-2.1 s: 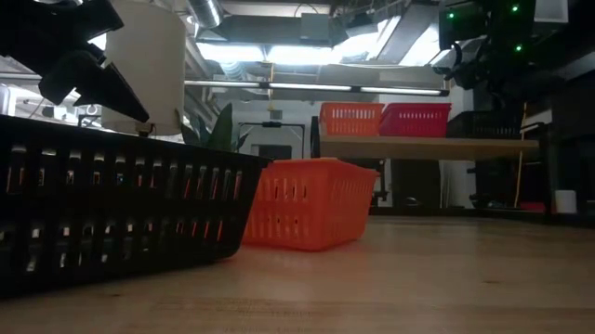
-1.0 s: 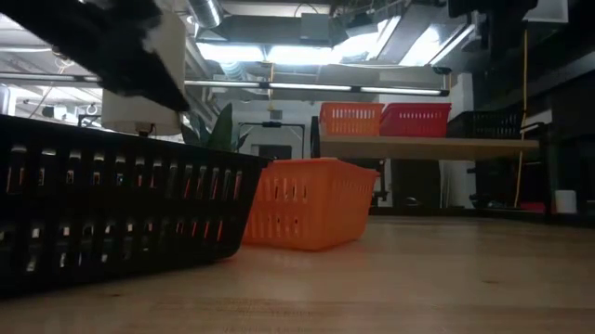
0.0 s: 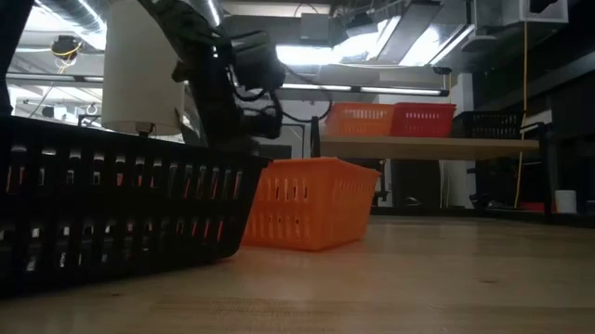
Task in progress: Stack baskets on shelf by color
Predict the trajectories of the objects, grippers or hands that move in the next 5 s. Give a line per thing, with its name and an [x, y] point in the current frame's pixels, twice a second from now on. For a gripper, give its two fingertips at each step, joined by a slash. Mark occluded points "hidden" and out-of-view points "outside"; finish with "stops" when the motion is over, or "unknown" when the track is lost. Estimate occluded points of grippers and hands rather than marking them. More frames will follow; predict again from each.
robot's left gripper: [249, 199]/[251, 201] [278, 154]/[278, 156] [214, 100]/[209, 100] [143, 158]/[138, 159] [155, 155]/[151, 156] [156, 155]/[151, 156] [156, 155]/[151, 156] [156, 155]/[151, 156] [154, 155]/[149, 156] [160, 152]/[155, 152] [161, 151]/[157, 151]
robot's right gripper: [539, 5]/[531, 16] [523, 7]/[515, 16] [422, 67]/[422, 69] [345, 83]/[348, 82] [330, 107]/[332, 106] [348, 114]/[351, 113] [333, 112]/[336, 113] [333, 105]/[336, 105] [397, 81]/[400, 80] [423, 120]/[426, 118] [417, 110]/[420, 109]

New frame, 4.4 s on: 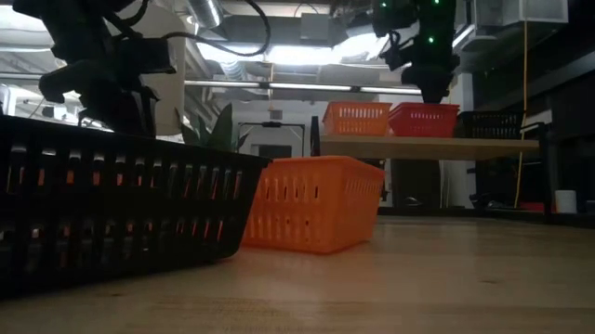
robot's left gripper: [158, 152]/[153, 153] [161, 151]/[157, 151] [161, 151]/[157, 151] [163, 150]/[159, 151] [163, 150]/[159, 151] [185, 136]/[185, 137] [246, 166]/[250, 169] [289, 148]/[291, 152] [274, 101]/[275, 105] [202, 82]/[201, 83] [203, 81]/[202, 83]
robot's right gripper: [424, 115]/[427, 113] [420, 114]/[423, 112] [427, 83]/[430, 83] [434, 108]/[437, 106] [427, 107]/[430, 105] [434, 92]/[434, 94] [484, 111]/[485, 112] [496, 102]/[495, 102] [425, 101]/[417, 99] [379, 175]/[372, 169] [384, 178]/[375, 173]

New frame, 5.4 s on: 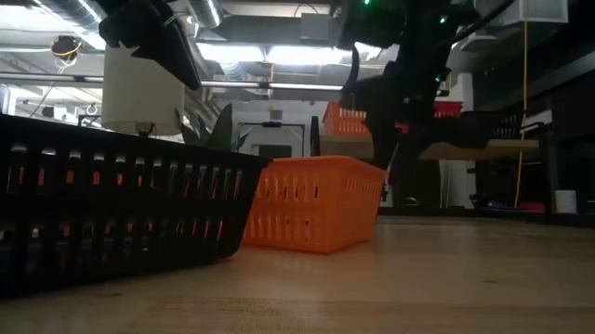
black slotted basket: hidden hidden hidden [435, 51] [449, 61] [464, 70] [478, 80] [482, 80] [502, 109] [496, 116] [496, 116]
robot's left gripper: [203, 82]/[201, 83] [202, 82]/[201, 84] [202, 82]/[201, 84] [202, 82]/[201, 83] [203, 81]/[202, 83] [205, 88]/[205, 90] stops
robot's right gripper: [385, 183]/[374, 178] [382, 206]/[372, 201] [413, 181]/[412, 180] [453, 50]/[453, 50] [449, 27]/[449, 27] [462, 65]/[462, 65] [470, 75]/[470, 75] [474, 77]/[474, 77] [488, 98]/[488, 98] [489, 100]/[487, 100] [480, 89]/[478, 89]

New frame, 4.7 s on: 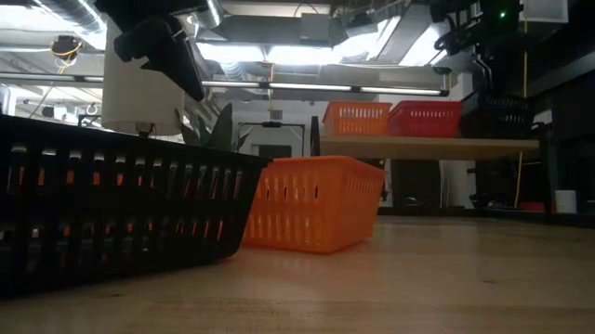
black slotted basket: [123, 204] [123, 204] [123, 204] [188, 194] [279, 181] [293, 181] stops
orange slotted basket: [310, 204] [310, 204] [310, 204] [330, 198] [358, 190] hidden hidden hidden hidden hidden [530, 190]
robot's left gripper: [206, 92]/[206, 94] [206, 92]/[206, 94] [179, 107]/[177, 107] [42, 157]/[36, 160] [254, 143]/[254, 144] [222, 150]/[220, 153] [148, 116]/[144, 120] [148, 103]/[146, 106] stops
robot's right gripper: [489, 100]/[487, 98] [471, 77]/[471, 77] [473, 61]/[471, 72] [523, 93]/[516, 106] [543, 60]/[530, 78] [575, 54]/[552, 71] outside/[558, 122] [557, 185]/[526, 175] [538, 185]/[511, 173] [577, 184]/[543, 170] [584, 201]/[551, 187]

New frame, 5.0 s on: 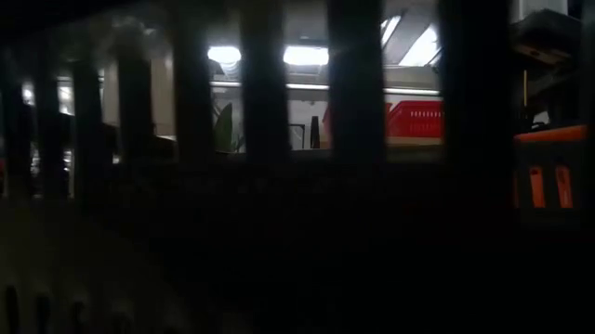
orange slotted basket: [530, 190] [479, 162] [428, 135] [377, 107] [357, 61] [366, 80] [361, 106] [361, 115] stops
robot's left gripper: [149, 103]/[149, 106] [151, 103]/[151, 106] [154, 102]/[154, 105] [145, 98]/[144, 101] [155, 127]/[153, 128] [162, 121]/[159, 122] stops
robot's right gripper: [584, 201]/[551, 187] [535, 200]/[518, 193] [471, 192]/[471, 191] [434, 110]/[433, 110] outside [390, 65]/[390, 65] [381, 93]/[380, 92] [381, 92]/[381, 89] [364, 70]/[364, 70] [342, 105]/[344, 104] [330, 102]/[332, 101]

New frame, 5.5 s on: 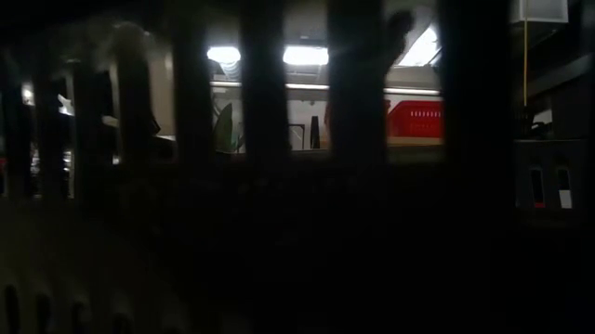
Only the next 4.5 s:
robot's right gripper: [375, 76]/[376, 82] outside/[586, 96] outside outside [476, 221]/[471, 213] [447, 217]/[434, 210] [515, 160]/[505, 156] outside [548, 188]/[547, 180] [497, 150]/[489, 152]

